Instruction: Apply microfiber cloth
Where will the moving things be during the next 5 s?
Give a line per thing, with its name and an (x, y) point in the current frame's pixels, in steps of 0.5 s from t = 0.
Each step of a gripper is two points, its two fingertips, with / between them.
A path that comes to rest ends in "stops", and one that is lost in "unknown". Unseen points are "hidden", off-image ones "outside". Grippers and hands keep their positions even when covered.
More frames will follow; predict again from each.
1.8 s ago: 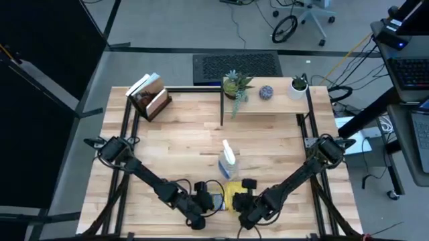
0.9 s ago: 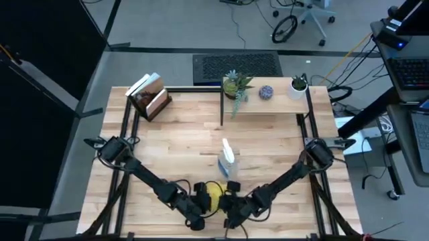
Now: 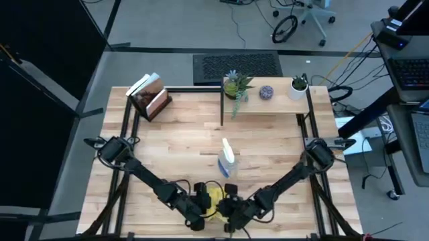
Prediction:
yellow microfiber cloth: (219, 204) (217, 204) (230, 203) (242, 200) (239, 196) (233, 197) (247, 201) (217, 204) (219, 204) (238, 208) (234, 199)
right gripper: (217, 206)/(217, 209) (217, 205)/(217, 208) (229, 204)/(229, 208) (240, 202)/(240, 206) (238, 199)/(238, 202) (232, 200)/(232, 203) (242, 205)/(242, 208) (218, 205)/(218, 208) (221, 206)/(221, 209) (238, 210)/(238, 213) (233, 200)/(233, 203)

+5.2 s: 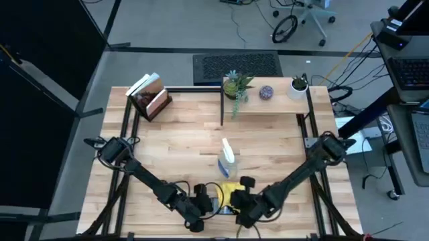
yellow microfiber cloth: (232, 195) (247, 196) (233, 202) (217, 206) (225, 206) (240, 206) (271, 201) (278, 203) (279, 206) stops
right gripper: (231, 196)/(231, 199) (243, 199)/(242, 203) (231, 204)/(231, 207) (218, 206)/(218, 210) (225, 207)/(225, 210) (240, 206)/(239, 210) (265, 200)/(263, 203) (260, 200)/(257, 206) (249, 202)/(243, 210) (243, 201)/(235, 210) (241, 201)/(232, 210)

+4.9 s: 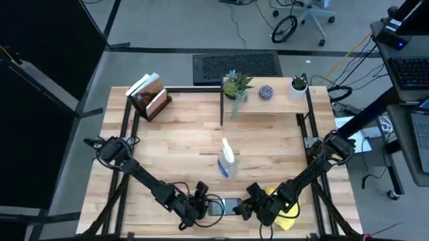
phone in pink case: (225, 207) (228, 206) (231, 207) (231, 204) (227, 196) (223, 189) (218, 183) (218, 174) (219, 163) (221, 160) (222, 157)
left gripper: (210, 202)/(206, 212) (217, 201)/(214, 212) (215, 200)/(214, 211) (214, 199)/(213, 208) (214, 197)/(214, 206) (212, 193)/(212, 202) (207, 189)/(208, 199) (207, 184)/(209, 191) (210, 171)/(214, 175) (212, 163)/(217, 167) (215, 156)/(219, 159)
right gripper: (241, 202)/(233, 210) (239, 200)/(231, 211) (241, 204)/(237, 211) (239, 202)/(238, 208) (232, 193)/(234, 200) (226, 185)/(229, 193) (223, 181)/(227, 188) (224, 171)/(228, 179) (226, 160)/(229, 167) (228, 157)/(230, 164) (229, 155)/(231, 162)

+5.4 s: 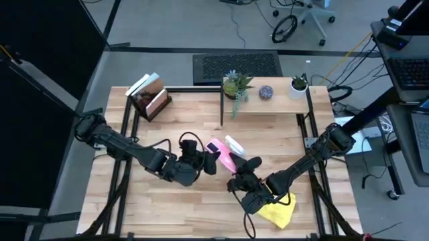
phone in pink case: (223, 155) (220, 152) (210, 145) (205, 148) (207, 156) (211, 159) (203, 148) (197, 135) (197, 129) (198, 130) (200, 131)
left gripper: (217, 151)/(221, 153) (213, 148)/(216, 150) (203, 141)/(206, 144) (202, 146)/(204, 149) (206, 154)/(209, 156) (210, 155)/(213, 158) (202, 144)/(205, 147) (195, 132)/(198, 135) (194, 126)/(196, 129) (196, 126)/(198, 130) (199, 127)/(201, 131)
right gripper: (230, 153)/(232, 160) (229, 155)/(228, 165) (230, 161)/(224, 173) (248, 164)/(243, 177) (256, 157)/(252, 174) (246, 160)/(241, 176) (248, 152)/(243, 167) (253, 132)/(246, 148) (255, 122)/(245, 138) (251, 133)/(243, 150) (245, 140)/(242, 159)

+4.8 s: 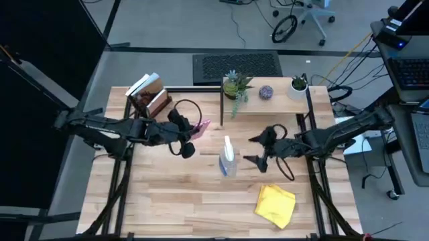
phone in pink case: (199, 131) (202, 132) (206, 132) (210, 132) (214, 133) (217, 130) (217, 130) (216, 128) (214, 127) (209, 136) (205, 149)
left gripper: (197, 127)/(200, 130) (201, 128)/(204, 131) (206, 127)/(208, 130) (211, 127)/(212, 131) (215, 128)/(216, 132) (218, 125)/(219, 128) (218, 125)/(219, 128) (217, 124)/(218, 127) (214, 122)/(216, 126) (207, 132)/(210, 136) (204, 145)/(206, 148)
right gripper: (248, 140)/(243, 157) (241, 139)/(240, 159) (234, 137)/(235, 158) (228, 138)/(229, 159) (223, 138)/(224, 160) (222, 140)/(223, 159) (222, 139)/(223, 157) (225, 136)/(224, 155) (229, 135)/(228, 155) (245, 144)/(245, 162) (260, 155)/(260, 173)

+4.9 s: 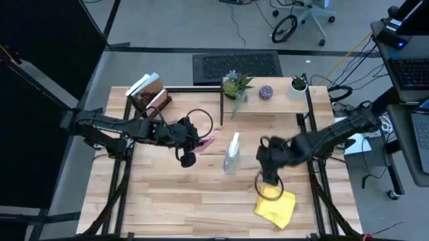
yellow microfiber cloth: (275, 206) (275, 206) (275, 206) (273, 204) (271, 203) (271, 202) (252, 202) (225, 196) (225, 204) (228, 210) (232, 213)
phone in pink case: (204, 144) (210, 167) (216, 190) (219, 193) stops
left gripper: (202, 141)/(204, 144) (209, 162)/(210, 165) (217, 183)/(216, 187) (218, 185)/(217, 188) (212, 187)/(215, 191) (209, 192)/(209, 202) (215, 190)/(214, 200) (217, 187)/(216, 198) (219, 186)/(218, 196) stops
right gripper: (259, 151)/(259, 169) (265, 173)/(267, 190) (271, 195)/(275, 212) (268, 197)/(271, 213) (267, 199)/(269, 208) (266, 200)/(266, 204) (251, 198)/(251, 202) (226, 192)/(226, 196) (228, 198)/(228, 202) (230, 203)/(230, 207) (234, 205)/(234, 209)

